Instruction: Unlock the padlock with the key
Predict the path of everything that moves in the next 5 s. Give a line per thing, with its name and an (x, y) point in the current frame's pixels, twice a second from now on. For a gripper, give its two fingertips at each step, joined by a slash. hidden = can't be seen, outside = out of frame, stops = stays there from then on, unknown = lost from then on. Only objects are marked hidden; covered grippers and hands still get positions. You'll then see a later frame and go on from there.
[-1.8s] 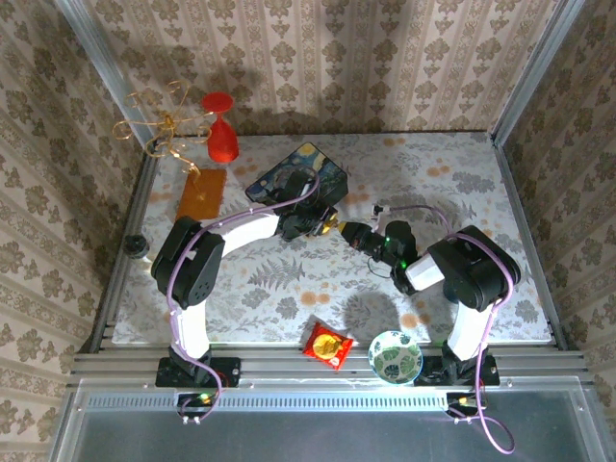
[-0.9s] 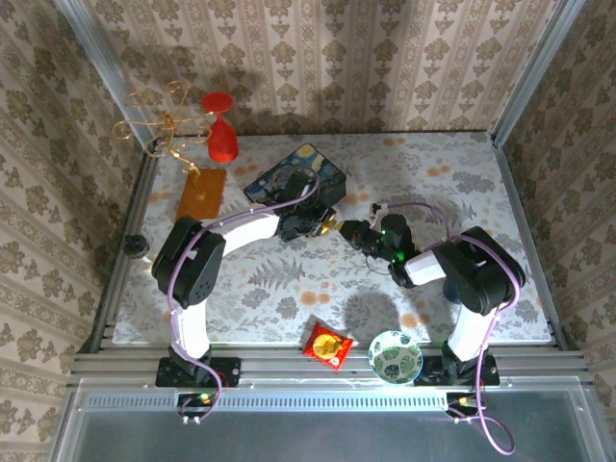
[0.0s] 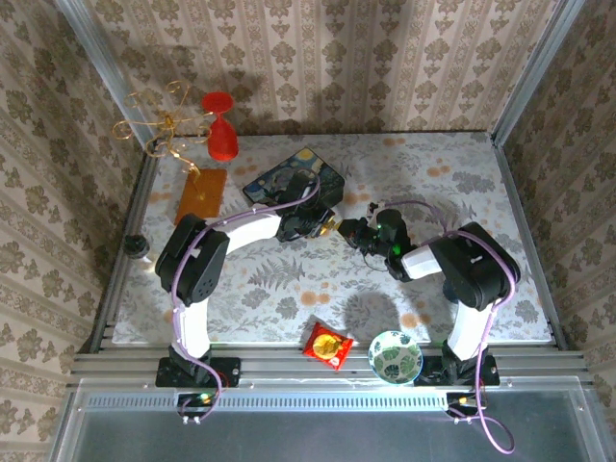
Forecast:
blue painted box: (294, 191) (292, 192) (294, 193) (310, 193) (310, 193) (311, 193) (312, 193) (313, 193) (310, 192) (302, 191) (299, 191)
brass padlock: (324, 226) (323, 226) (325, 227) (338, 228) (338, 228) (338, 228) (340, 228) (340, 228) (338, 227) (332, 226) (330, 226)
small silver key: (333, 227) (333, 228) (334, 229) (346, 233) (346, 233) hidden (347, 233) (347, 233) (346, 230) (341, 227) (338, 228)
robot's left gripper: (328, 225)/(333, 219) (327, 225)/(331, 219) (328, 226)/(333, 219) (340, 230)/(344, 224) (340, 230)/(345, 224) (341, 230)/(346, 224) (342, 230)/(346, 224) (342, 230)/(346, 224) (341, 229)/(345, 222) (335, 225)/(339, 220) (336, 222)/(337, 221)
robot's right gripper: (337, 226)/(337, 227) (335, 226)/(335, 226) (337, 227)/(337, 228) (353, 229)/(361, 236) (349, 233)/(357, 234) (351, 226)/(356, 227) (353, 232)/(357, 236) (349, 230)/(352, 233) (347, 230)/(347, 230) (341, 229)/(341, 229) (342, 227)/(342, 227)

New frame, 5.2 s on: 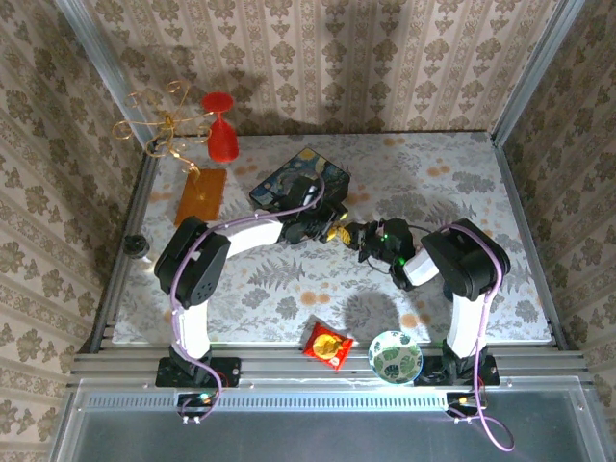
robot's left gripper: (336, 229)/(346, 215) (323, 227)/(343, 203) (300, 211)/(323, 190) (287, 206)/(312, 187) (294, 215)/(319, 201) (322, 226)/(344, 220) (325, 228)/(346, 222) (326, 224)/(340, 221) (329, 225)/(332, 225) (336, 218)/(338, 217) (339, 216)/(341, 214)
robot's right gripper: (340, 229)/(340, 230) (340, 234)/(340, 235) (341, 236)/(344, 242) (341, 230)/(348, 238) (339, 229)/(352, 234) (363, 236)/(377, 243) (365, 235)/(379, 242) (365, 237)/(380, 244) (364, 241)/(377, 249) (351, 237)/(355, 243) (349, 226)/(352, 230)

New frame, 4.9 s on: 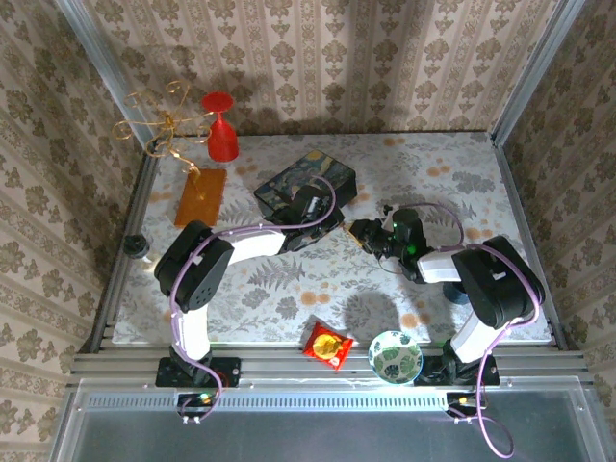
blue painted box: (306, 189) (306, 189) (306, 188) (307, 188) (309, 186) (311, 180) (312, 178) (312, 178) (312, 177) (310, 175) (306, 171)
brass padlock: (336, 221) (336, 221) (336, 220) (337, 219) (337, 215) (338, 206) (338, 202) (339, 202) (338, 201) (337, 198) (335, 191)
small silver key: (344, 226) (344, 226) (344, 226) (344, 224) (345, 221) (345, 211) (345, 208) (345, 208) (345, 207) (343, 203) (341, 197)
robot's left gripper: (339, 217)/(341, 215) (340, 215)/(342, 213) (338, 220)/(340, 218) (338, 220)/(339, 219) (342, 212)/(343, 210) (342, 201)/(343, 199) (342, 201)/(343, 200) (343, 202)/(344, 201) (343, 202)/(344, 200) (342, 200)/(343, 198) (339, 189)/(340, 187)
robot's right gripper: (349, 228)/(351, 232) (349, 228)/(352, 232) (351, 230)/(362, 228) (352, 240)/(362, 235) (352, 228)/(356, 231) (350, 215)/(351, 219) (353, 214)/(354, 217) (350, 213)/(351, 218) (348, 212)/(348, 213) (346, 210)/(346, 211) (344, 199)/(344, 199)

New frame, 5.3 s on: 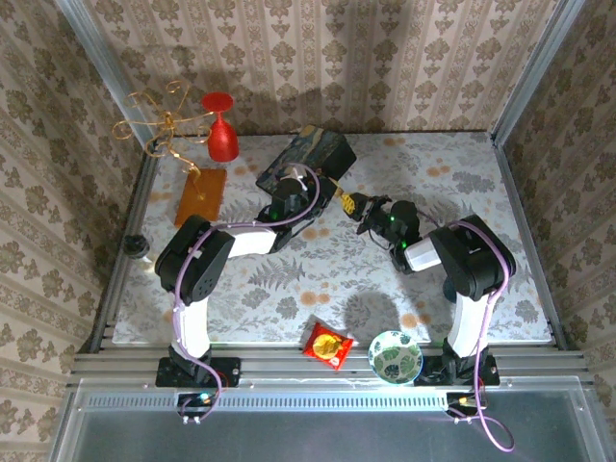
blue painted box: (305, 169) (304, 170) (309, 176) (311, 180) stops
brass padlock: (333, 187) (331, 189) (336, 206) (338, 214) (336, 219) stops
small silver key: (339, 193) (337, 198) (342, 213) (343, 220) (342, 226) (342, 227) (340, 227) hidden hidden hidden hidden
robot's left gripper: (337, 186)/(338, 184) (336, 187)/(337, 185) (340, 205)/(342, 203) (341, 212)/(342, 210) (340, 217)/(342, 215) stops
robot's right gripper: (343, 196)/(343, 197) (343, 195)/(337, 209) (353, 213)/(350, 232) (357, 212)/(368, 218) (346, 238)/(353, 235) (346, 232)/(353, 228) (349, 232)/(357, 228) (344, 232)/(351, 228) (340, 228)/(346, 224) (341, 226)/(347, 222) (343, 224)/(348, 221)

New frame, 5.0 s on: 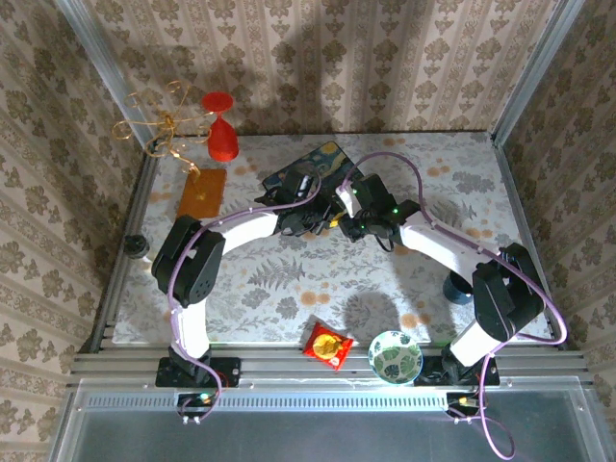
brass padlock: (333, 219) (333, 219) (333, 218) (335, 218) (344, 222) (345, 228) (341, 230) stops
small silver key: hidden hidden (341, 222) (343, 222) (350, 226) (350, 233) (345, 237) stops
robot's left gripper: (341, 217)/(343, 215) (341, 216)/(343, 213) (341, 214)/(342, 212) (339, 216)/(340, 214) (338, 224)/(346, 210) (325, 242)/(343, 217) (306, 229)/(327, 208) (271, 202)/(301, 189) (265, 199)/(297, 193) stops
robot's right gripper: (343, 224)/(348, 221) (344, 221)/(346, 221) (346, 219)/(346, 219) (343, 221)/(344, 221) (350, 223)/(350, 223) (352, 230)/(353, 231) (346, 229)/(352, 233) (340, 222)/(346, 224) (338, 219)/(345, 221) stops

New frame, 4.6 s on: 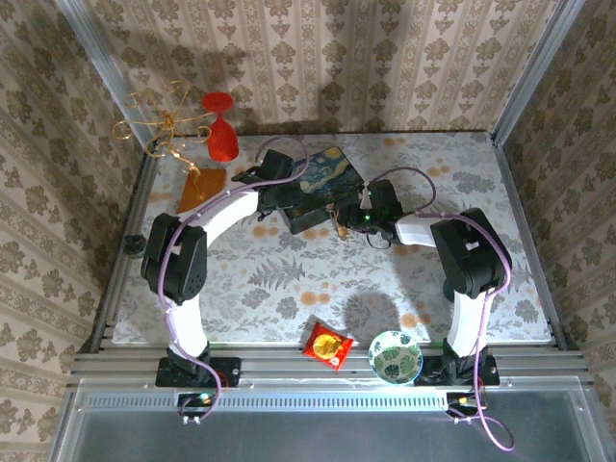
brass padlock: (342, 230) (339, 231) (336, 231) (333, 232) (332, 230) (330, 229) (329, 227) stops
small silver key: (345, 238) (340, 238) (336, 239) (332, 240) (329, 238) (327, 236) (325, 234) stops
robot's right gripper: (338, 217)/(343, 218) (335, 217)/(340, 219) (335, 219)/(336, 220) (335, 219)/(335, 220) (335, 217)/(335, 218) (336, 216)/(336, 217) (337, 215)/(337, 215) (338, 215)/(338, 215) (351, 219)/(351, 220) (341, 212)/(344, 214) (337, 214)/(341, 217)

